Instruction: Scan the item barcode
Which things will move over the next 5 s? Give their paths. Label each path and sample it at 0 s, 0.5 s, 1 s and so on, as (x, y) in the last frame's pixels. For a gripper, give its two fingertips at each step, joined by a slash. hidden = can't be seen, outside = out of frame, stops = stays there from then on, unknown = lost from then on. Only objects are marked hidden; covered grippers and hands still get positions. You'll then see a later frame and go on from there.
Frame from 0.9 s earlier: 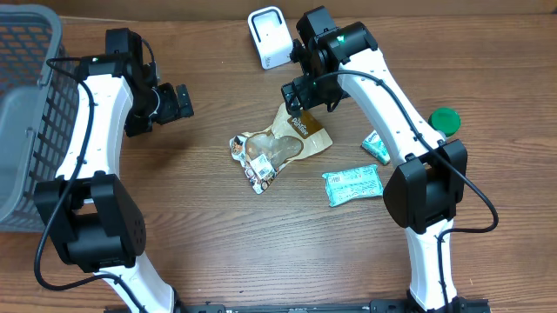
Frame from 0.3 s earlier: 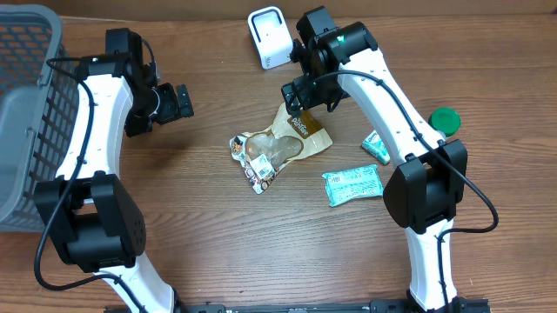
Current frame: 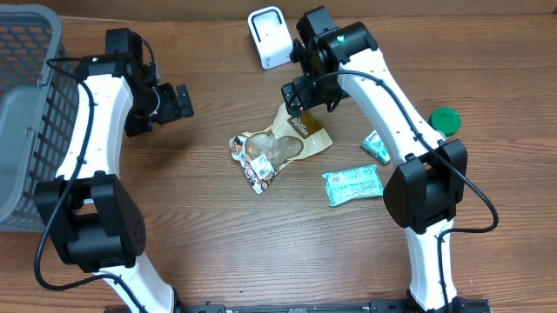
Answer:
robot's right gripper: (292, 110)/(329, 96) (292, 108)/(329, 93) (315, 76)/(365, 54) (388, 106)/(453, 81) (430, 192)/(493, 181) (424, 193)/(485, 182) (404, 177)/(462, 160) (378, 183)/(423, 170) stops

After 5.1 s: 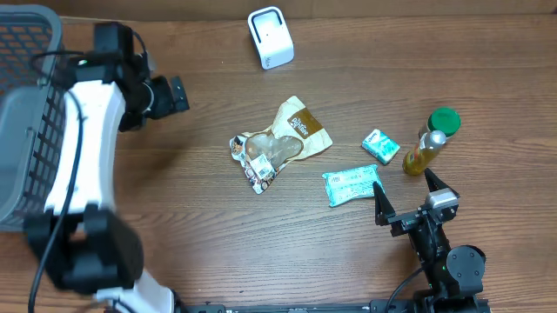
robot's left gripper: (144, 116)/(185, 101) (76, 122)/(139, 109) (88, 156)/(149, 144) (118, 160)/(169, 151) (89, 149)/(151, 157) (96, 179)/(158, 194) (127, 171)/(175, 170) (142, 184)/(189, 182) stops

